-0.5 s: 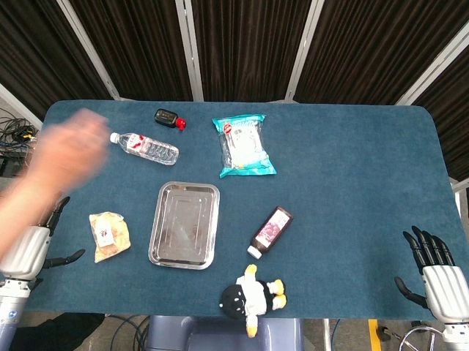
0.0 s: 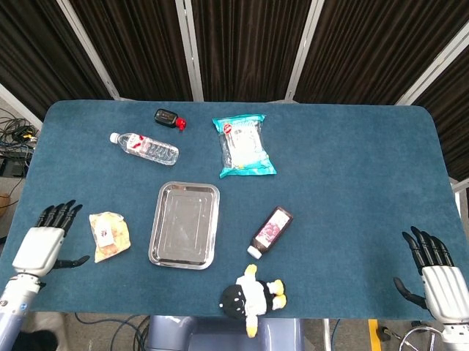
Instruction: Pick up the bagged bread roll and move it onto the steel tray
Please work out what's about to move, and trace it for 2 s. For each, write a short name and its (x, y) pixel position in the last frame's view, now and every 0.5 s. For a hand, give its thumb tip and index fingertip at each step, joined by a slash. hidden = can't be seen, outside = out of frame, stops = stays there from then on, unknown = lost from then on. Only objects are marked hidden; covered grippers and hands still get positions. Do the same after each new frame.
bagged bread roll: (109, 235) (108, 237) (113, 235) (150, 218) (178, 234)
left robot hand: (89, 257)/(81, 205) (100, 256)/(100, 214) (112, 244)/(105, 221) (144, 229)/(140, 202) (147, 235)/(148, 188)

